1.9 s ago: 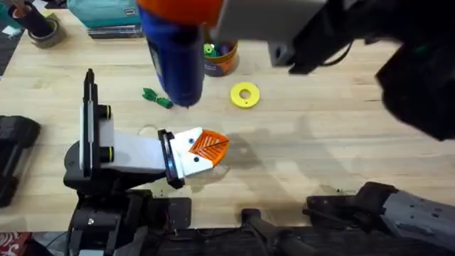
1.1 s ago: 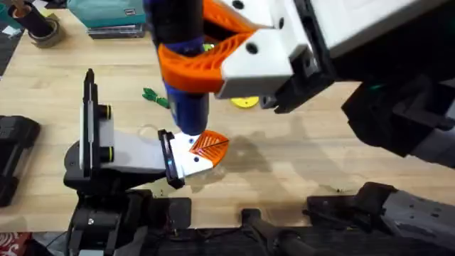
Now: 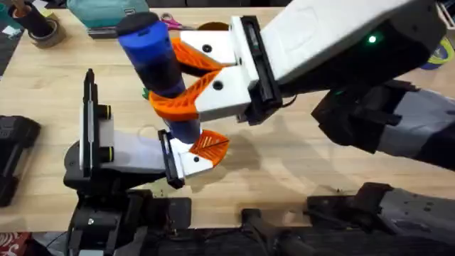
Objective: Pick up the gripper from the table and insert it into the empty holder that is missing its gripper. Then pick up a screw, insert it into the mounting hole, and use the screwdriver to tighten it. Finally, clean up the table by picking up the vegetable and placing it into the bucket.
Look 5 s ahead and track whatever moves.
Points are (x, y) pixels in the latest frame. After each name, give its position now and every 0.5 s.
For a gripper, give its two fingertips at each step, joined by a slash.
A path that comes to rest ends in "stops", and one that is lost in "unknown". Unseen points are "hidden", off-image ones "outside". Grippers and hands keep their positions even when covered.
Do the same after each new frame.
blue electric screwdriver: (163, 80) (161, 84) (161, 85) (161, 87) (161, 87) (163, 86) (163, 85) (162, 84) (161, 83) (147, 36) (286, 16)
robot's right gripper: (143, 83)/(143, 83) (141, 88)/(141, 88) (141, 89)/(141, 89) (141, 90)/(141, 90) (142, 91)/(142, 91) (142, 91)/(142, 91) (146, 90)/(146, 90) (146, 92)/(146, 92) (142, 86)/(142, 86) (107, 3)/(107, 3) outside

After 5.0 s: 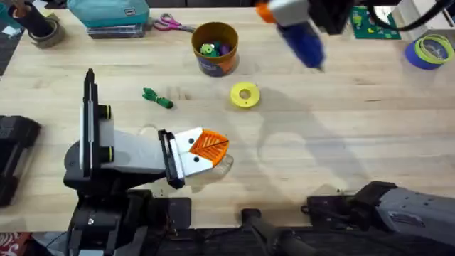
blue electric screwdriver: (286, 16) (300, 51) (313, 82) (315, 92) stops
robot's left gripper: (229, 143)/(229, 143) (229, 142)/(229, 142) (229, 142)/(229, 142) (228, 140)/(230, 145) (219, 117)/(236, 156) (183, 80)/(215, 108) (150, 67)/(184, 73) (139, 67)/(174, 70) (118, 93)/(159, 79) (133, 94)/(159, 70) (143, 107)/(164, 85)
robot's right gripper: outside (294, 50)/(294, 50) (298, 84)/(298, 84) (299, 102)/(303, 75) (300, 36)/outside (346, 28)/outside (341, 99)/(384, 78) (334, 107)/(375, 90) stops

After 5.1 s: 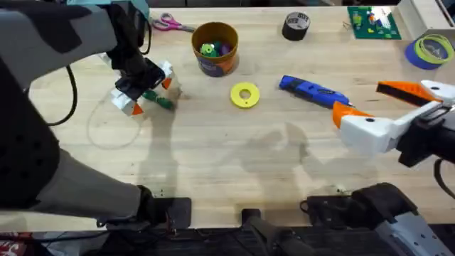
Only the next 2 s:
green toy vegetable: (158, 98) (158, 98) (158, 98) (171, 27) (208, 27)
robot's left gripper: (145, 109)/(165, 87) (154, 102)/(163, 93) (158, 96)/(158, 96) (174, 16)/(174, 16) (212, 14)/(212, 14)

